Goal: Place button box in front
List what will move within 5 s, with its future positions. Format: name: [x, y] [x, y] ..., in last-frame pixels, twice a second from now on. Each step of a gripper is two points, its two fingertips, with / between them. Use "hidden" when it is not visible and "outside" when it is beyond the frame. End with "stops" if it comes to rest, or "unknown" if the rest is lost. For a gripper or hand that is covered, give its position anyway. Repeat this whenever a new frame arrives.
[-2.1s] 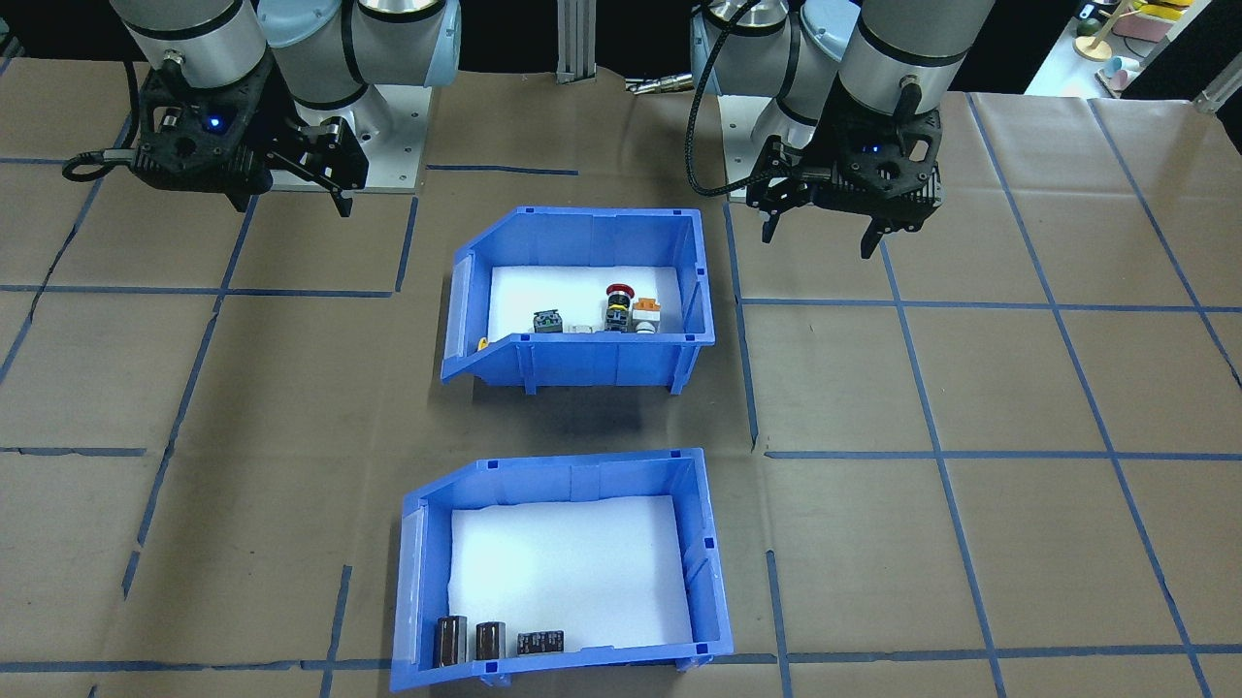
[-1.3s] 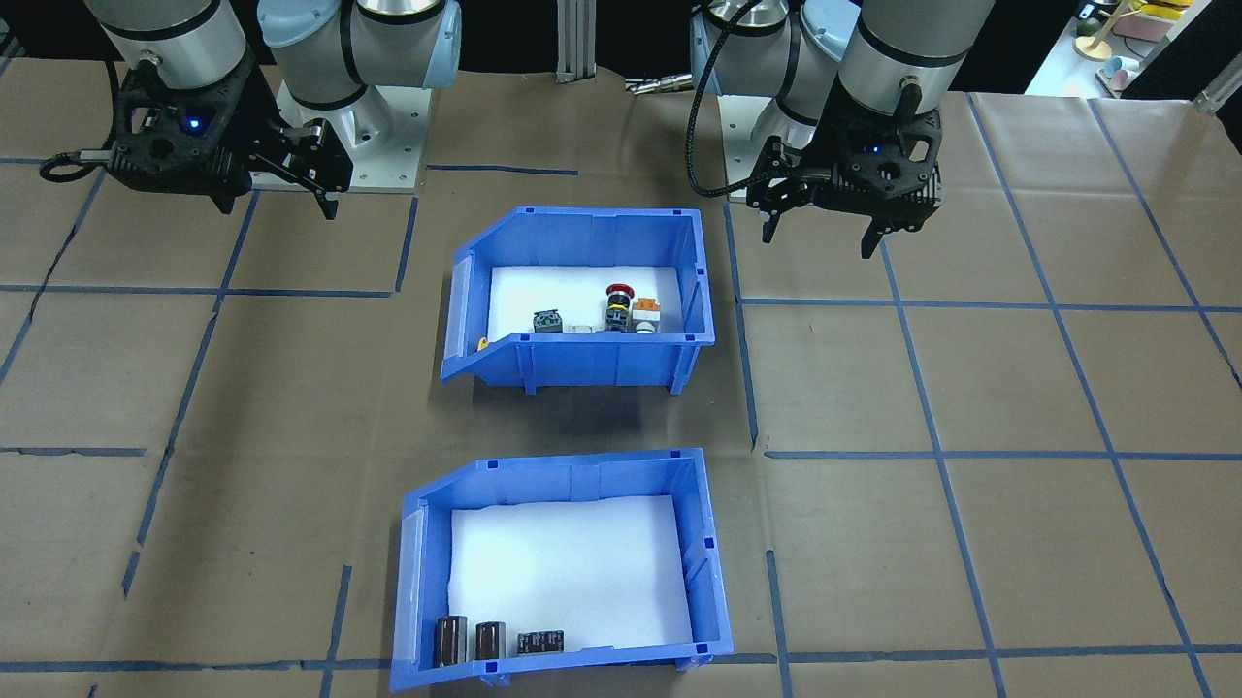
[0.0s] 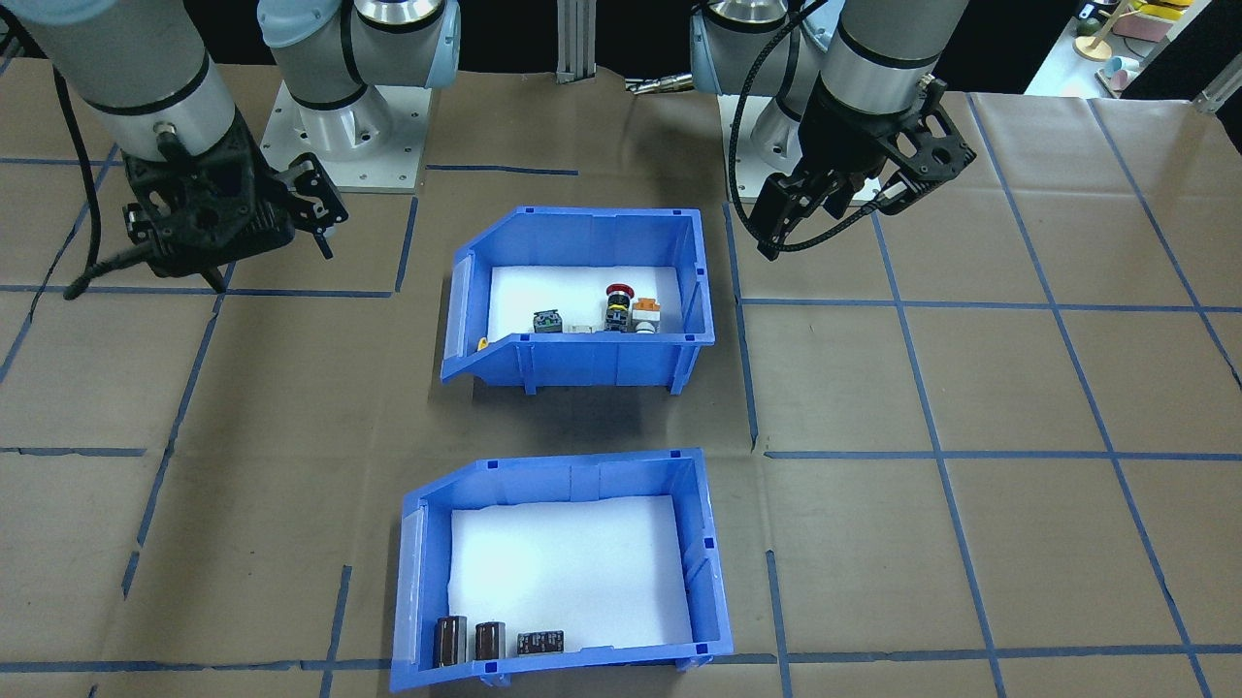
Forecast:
blue bin with push buttons: [580, 301] [580, 301] [580, 301] [580, 301] [580, 301] [580, 301] [580, 301] [597, 296] [618, 291] [640, 283] [670, 294]
blue bin with dark cylinders: [563, 568] [563, 568] [563, 568] [563, 568] [563, 568] [563, 568] [563, 568] [563, 568] [563, 568] [557, 582] [481, 585]
robot's left gripper: [829, 214]/[769, 252] [752, 169]/[729, 226] [657, 158]/[653, 215] [628, 176]/[630, 228] [625, 183]/[626, 231] [611, 207]/[613, 244] [607, 233]/[607, 234] [610, 242]/[610, 242] [636, 237]/[636, 237] [664, 224]/[664, 224] [692, 214]/[692, 214]
robot's right gripper: [322, 256]/[223, 288] [330, 316]/[249, 379] [383, 357]/[326, 438] [500, 390]/[469, 476] [585, 431]/[573, 514] [596, 457]/[586, 537] [596, 454]/[586, 533] [601, 447]/[593, 524] [587, 476]/[586, 492] [575, 488]/[574, 492] [514, 510]/[513, 514]

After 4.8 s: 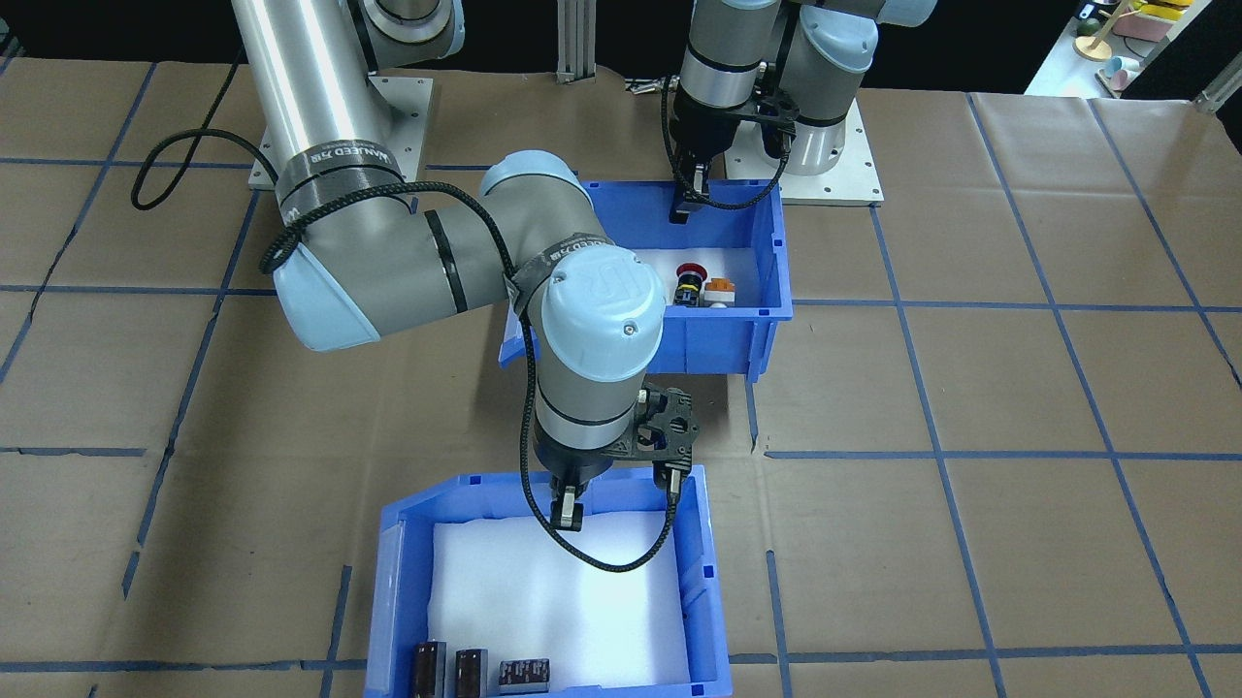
blue bin with push buttons: [652, 277] [690, 315] [729, 352] [720, 400] [660, 459] [600, 518] [563, 554] stops
blue bin with dark cylinders: [551, 595] [398, 574] [245, 552] [175, 520] [196, 474] [216, 429] [238, 386] [275, 353] [347, 337] [420, 321] [482, 309]
robot's left gripper: [678, 218]/[678, 218] [727, 216]/[727, 216] [766, 255]/[766, 255] [747, 345]/[747, 345] [675, 439]/[675, 439] [613, 465]/[613, 482] [607, 437]/[603, 507] [617, 440]/[610, 512] [708, 384]/[666, 449] [803, 278]/[730, 320] [852, 209]/[764, 231]
robot's right gripper: [563, 498]/[562, 502] [408, 518]/[408, 523] [224, 486]/[223, 491] [171, 403]/[170, 408] [186, 365]/[184, 370] [213, 337]/[211, 342] [245, 311]/[244, 316] [281, 270]/[278, 275] [349, 247]/[347, 251] [430, 237]/[428, 242] [507, 241]/[506, 245]

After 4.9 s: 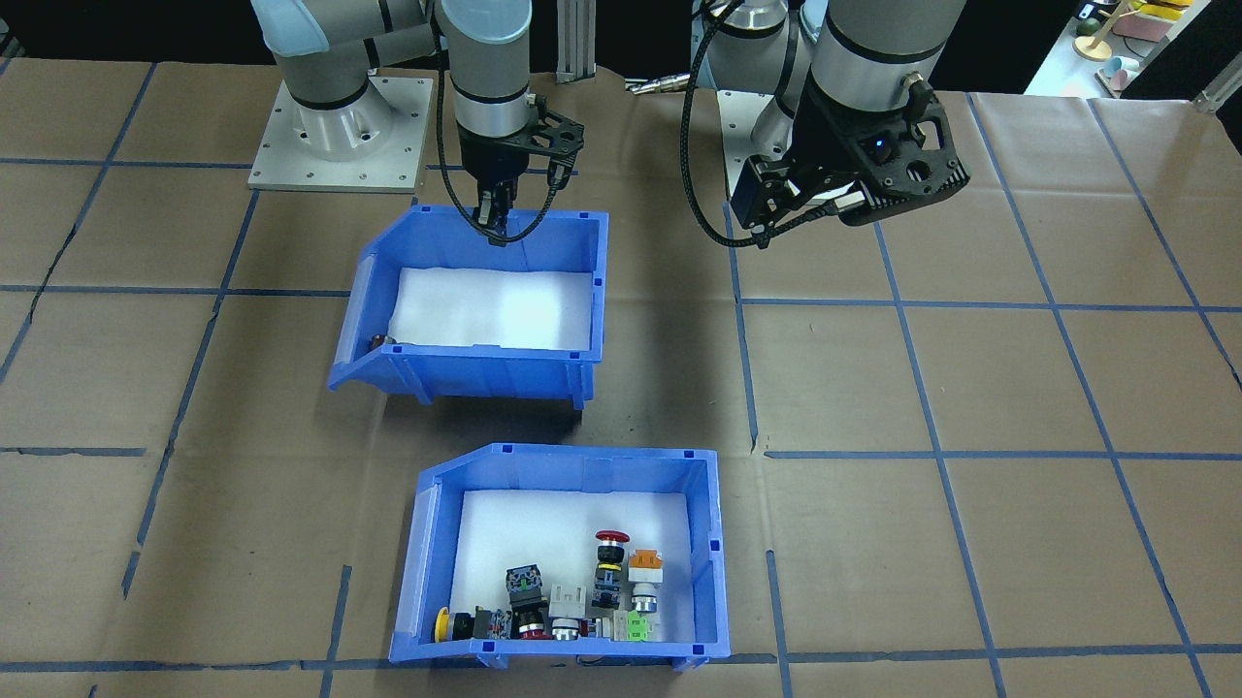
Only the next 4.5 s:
blue bin with dark cylinders: [479, 308] [493, 314] [506, 320] [519, 325] stops
robot's left gripper: [849, 217]/[763, 243] [852, 199]/[760, 203] [845, 216]/[753, 211] stops
robot's right gripper: [498, 239]/[496, 244] [532, 248]/[528, 261] [543, 230]/[529, 275] [519, 227]/[498, 272] [426, 234]/[378, 281] [331, 254]/[248, 292] [307, 245]/[204, 263] [320, 230]/[222, 229] [334, 224]/[241, 219] [334, 225]/[241, 220]

